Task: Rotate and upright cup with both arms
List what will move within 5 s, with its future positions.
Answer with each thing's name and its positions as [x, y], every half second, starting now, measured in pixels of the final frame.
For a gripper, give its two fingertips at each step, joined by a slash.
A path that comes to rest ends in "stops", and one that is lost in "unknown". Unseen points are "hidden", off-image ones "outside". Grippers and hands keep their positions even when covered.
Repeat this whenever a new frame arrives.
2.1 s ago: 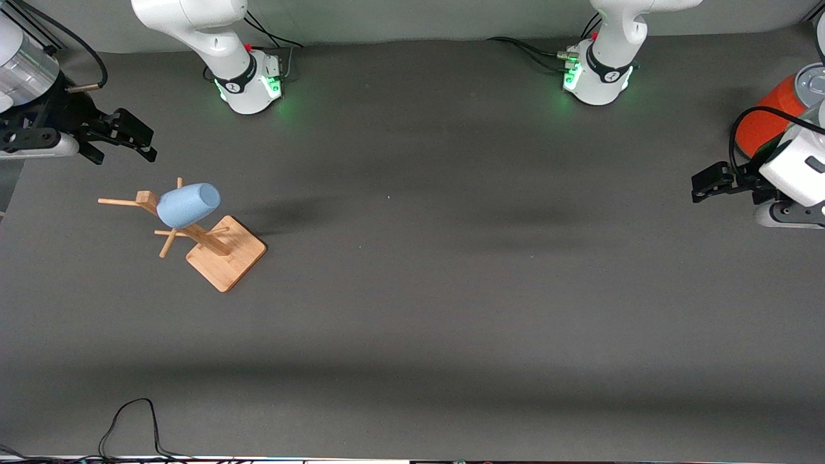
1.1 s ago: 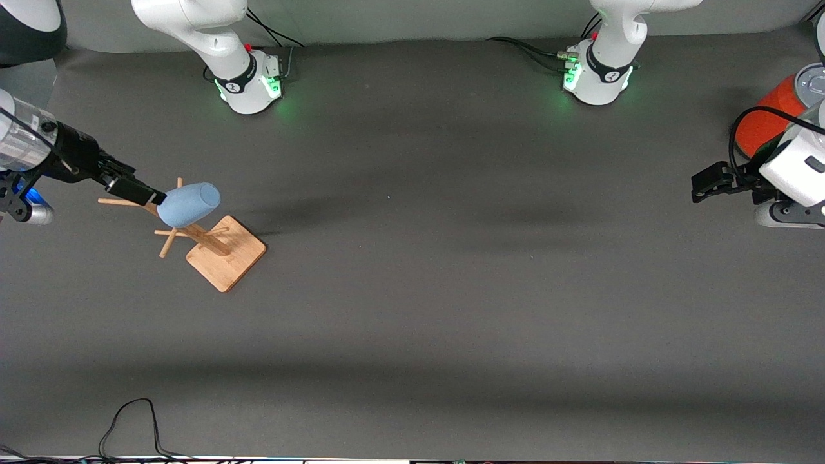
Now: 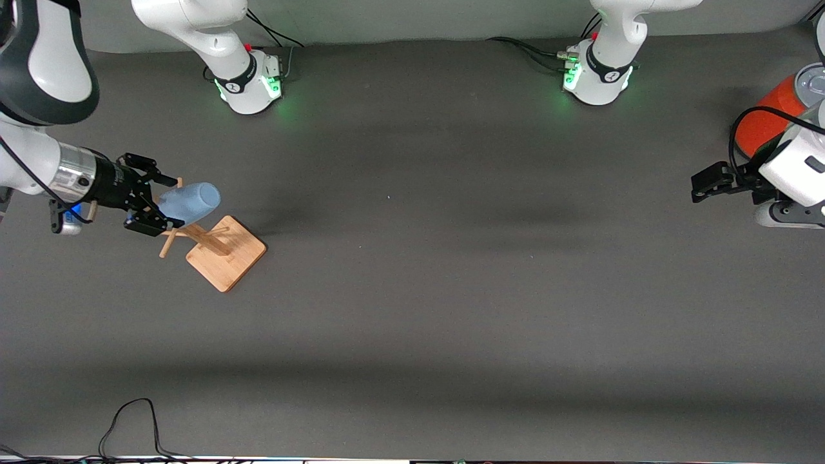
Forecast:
light blue cup: [188, 204] [188, 204] [187, 203] [203, 197] [272, 181] [375, 169] [417, 192] [424, 194] [429, 197] stops
robot's right gripper: [176, 185]/[182, 223] [191, 187]/[197, 223] [193, 190]/[198, 221] [192, 185]/[197, 217] [270, 167]/[277, 199] [374, 156]/[383, 185] [415, 180]/[420, 206] [421, 182]/[424, 207] [421, 180]/[425, 209] [421, 168]/[428, 198] [392, 163]/[411, 194]

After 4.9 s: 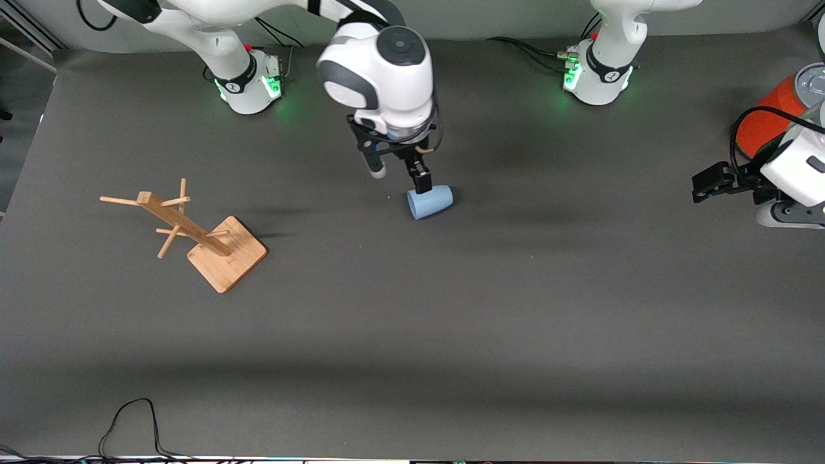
robot's left gripper: [697, 198]/[754, 199] [696, 198]/[752, 199] [636, 183]/[690, 181] [526, 170]/[577, 156] [438, 172]/[480, 158] [406, 193]/[441, 178] [410, 217]/[441, 203] [404, 214]/[434, 200] [412, 211]/[438, 197] [420, 207]/[446, 191] [422, 205]/[443, 192]
robot's right gripper: [403, 160]/[419, 191] [317, 184]/[345, 212] [180, 192]/[223, 205] [86, 187]/[130, 191] [81, 185]/[125, 190] [90, 197]/[135, 200] [95, 208]/[140, 212] [97, 202]/[142, 206] stops

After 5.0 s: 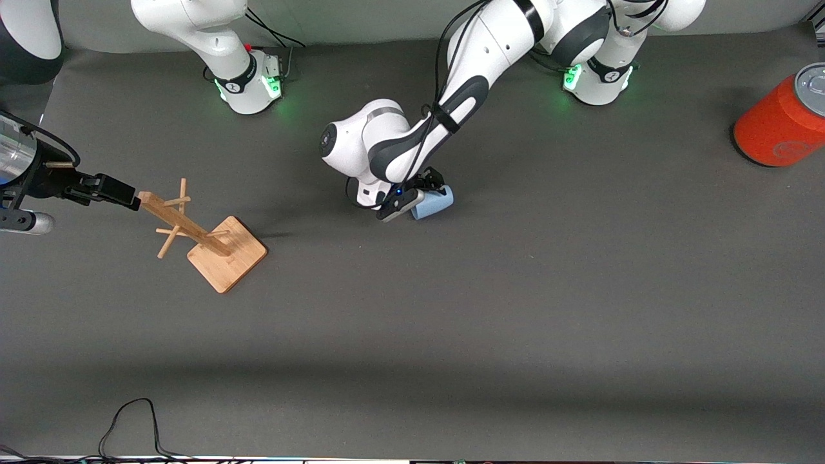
light blue cup: [431, 201] [425, 202] [423, 204] hidden [473, 197] [467, 202] [459, 206] stops
robot's left gripper: [422, 206]/[444, 192] [433, 196]/[436, 194] [432, 196]/[434, 195] [452, 186]/[455, 184] [493, 182]/[496, 181] [478, 206]/[481, 205] [469, 210]/[472, 210] [467, 213]/[470, 213] [456, 214]/[481, 214] [460, 200]/[497, 197] [536, 164]/[581, 160]
robot's right gripper: [92, 201]/[137, 206] [92, 201]/[137, 206] [92, 201]/[137, 206] [92, 201]/[137, 206] [92, 201]/[137, 206] [93, 201]/[138, 206] [94, 199]/[139, 204] [91, 199]/[136, 204] [80, 199]/[125, 205] [79, 191]/[124, 196] [77, 184]/[124, 189]

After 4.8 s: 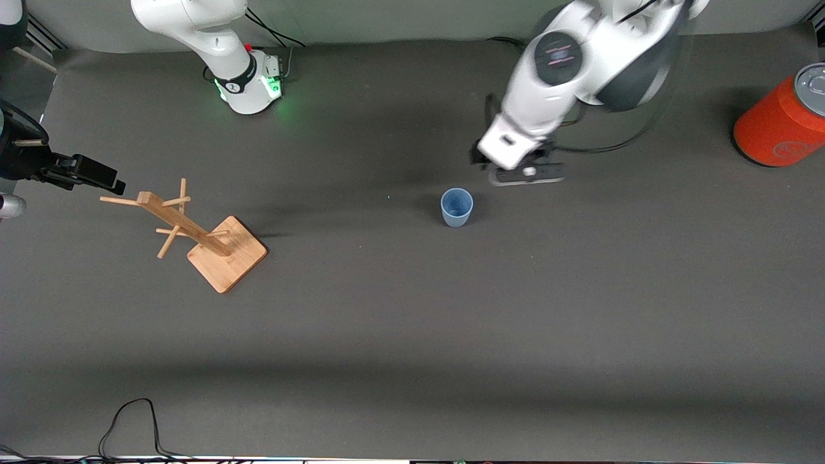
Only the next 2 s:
robot's left gripper: [485, 166]/[527, 162] [624, 175]/[671, 169] [675, 182]/[726, 176] [691, 187]/[744, 183] [692, 188]/[746, 185]

